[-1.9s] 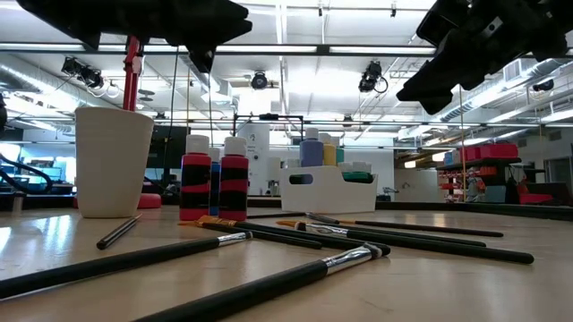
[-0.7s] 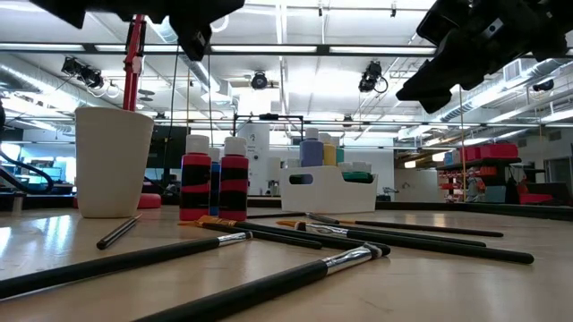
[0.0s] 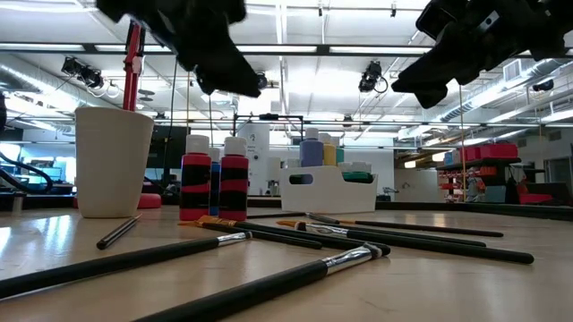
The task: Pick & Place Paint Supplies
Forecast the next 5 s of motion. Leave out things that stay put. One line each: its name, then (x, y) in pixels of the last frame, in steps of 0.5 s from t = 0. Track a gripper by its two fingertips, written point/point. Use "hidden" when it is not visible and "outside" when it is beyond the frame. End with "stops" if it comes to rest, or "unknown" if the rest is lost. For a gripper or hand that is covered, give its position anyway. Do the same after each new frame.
red paint bottle: (234, 181) (229, 181) (229, 181) (229, 181) (282, 124) (314, 114) (305, 157) (302, 179) (304, 182) stops
robot's left gripper: (260, 97)/(259, 86) (253, 144)/(253, 142) (237, 148)/(236, 146) (236, 148)/(235, 146) (279, 104)/(279, 101) (307, 88)/(311, 86) (301, 138)/(306, 138) (302, 157)/(307, 157) (303, 154)/(309, 154) (278, 124)/(281, 122) (211, 137)/(207, 137)
robot's right gripper: (400, 79)/(393, 88) (400, 83)/(393, 92) (400, 83)/(393, 91) (400, 83)/(393, 91) (400, 82)/(393, 91) (400, 82)/(393, 90) (399, 88)/(392, 96) (396, 94)/(389, 102) stops

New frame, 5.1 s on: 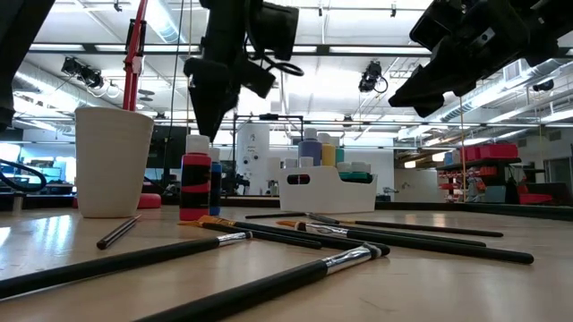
blue paint bottle: (210, 182) (210, 182) (210, 182) (210, 182) (210, 182) (210, 182) (210, 182) (210, 182) (212, 182) (217, 182) (222, 182)
robot's left gripper: (210, 144)/(206, 143) (215, 151)/(209, 151) (208, 149)/(200, 149) (213, 148)/(205, 148) (217, 152)/(210, 150) (217, 152)/(211, 149) (217, 152)/(211, 149) (200, 171)/(192, 170) (201, 167)/(193, 167) (217, 158)/(210, 157) (229, 159)/(224, 158)

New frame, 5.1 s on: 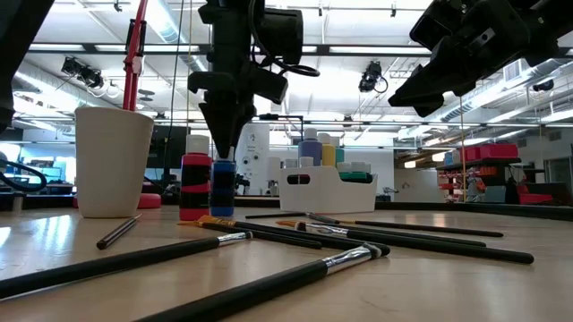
blue paint bottle: (223, 182) (275, 153) (327, 124) (313, 158) (314, 170) (318, 173) (319, 174) (318, 177) (317, 180) stops
robot's left gripper: (230, 157)/(225, 157) (306, 92)/(305, 89) (319, 108)/(318, 108) (306, 145)/(303, 147) (317, 149)/(315, 151) (318, 153)/(316, 155) (319, 153)/(317, 155) (322, 151)/(320, 154) (324, 148)/(323, 152) (316, 124)/(314, 127) (281, 80)/(278, 74)
robot's right gripper: (397, 95)/(390, 103) (398, 97)/(391, 105) (407, 111)/(399, 117) (409, 114)/(401, 120) (407, 113)/(399, 118) (354, 114)/(358, 116) (330, 159)/(330, 159) (318, 174)/(318, 174) (320, 179)/(320, 179) (323, 183)/(324, 183) (332, 170)/(332, 170)

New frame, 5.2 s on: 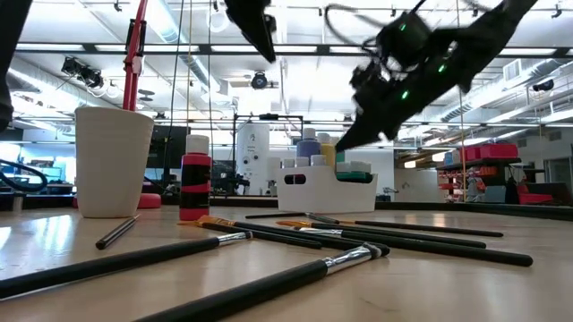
robot's left gripper: (272, 58)/(267, 51) (252, 38)/(240, 27) (235, 101)/(229, 91) (219, 128)/(210, 122) (208, 135)/(199, 130) (207, 135)/(199, 128) (203, 146)/(196, 141) (208, 142)/(203, 138) (219, 134)/(218, 133) (214, 128)/(207, 121) (208, 143)/(195, 136)
robot's right gripper: (337, 149)/(337, 149) (353, 52)/(353, 53) (349, 31)/(347, 38) (342, 34)/(337, 49) (342, 35)/(337, 50) stops

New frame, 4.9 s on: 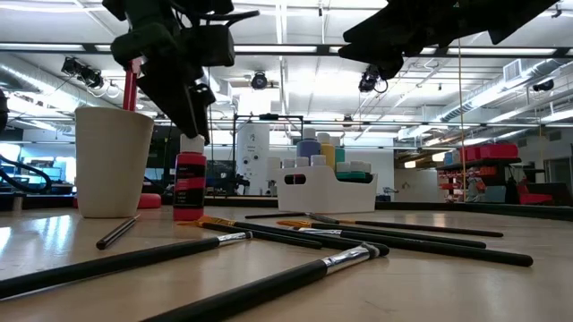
red paint bottle: (190, 179) (190, 179) (190, 179) (190, 179) (214, 157) (256, 120) (281, 98) (283, 98) (293, 103) (338, 98) (351, 110)
robot's left gripper: (207, 144)/(194, 137) (206, 144)/(194, 135) (205, 144)/(194, 135) (201, 161)/(189, 155) (216, 147)/(209, 141) (274, 79)/(271, 71) (281, 73)/(279, 67) (279, 76)/(277, 69) (280, 77)/(276, 68) (279, 79)/(277, 73) (288, 68)/(287, 61)
robot's right gripper: (344, 38)/(339, 54) (344, 39)/(339, 54) (344, 39)/(339, 54) (344, 39)/(339, 54) (344, 39)/(339, 54) (319, 57)/(314, 72) (267, 90)/(272, 103) (265, 88)/(269, 98) (271, 107)/(275, 112) (326, 84)/(333, 87) (348, 104)/(355, 109)

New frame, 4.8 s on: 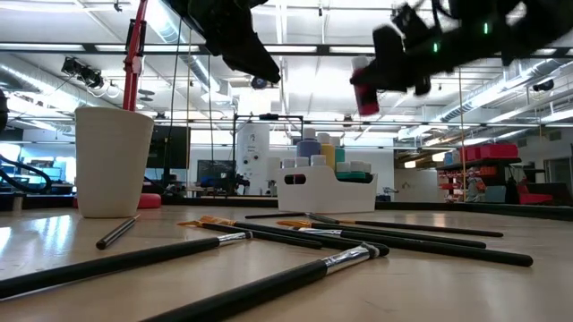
red paint bottle: (364, 86) (332, 146) (335, 175) (337, 179) (338, 182) stops
robot's left gripper: (280, 78)/(278, 72) (293, 62)/(293, 54) (291, 64)/(291, 57) (291, 65)/(291, 57) (291, 65)/(291, 57) (289, 66)/(293, 53) (289, 57)/(291, 42) (287, 63)/(291, 52) stops
robot's right gripper: (350, 83)/(358, 87) (319, 139)/(327, 142) (318, 172)/(328, 174) (312, 175)/(327, 176) (307, 129)/(320, 131) (329, 84)/(336, 91) (408, 72)/(388, 96) outside outside outside outside

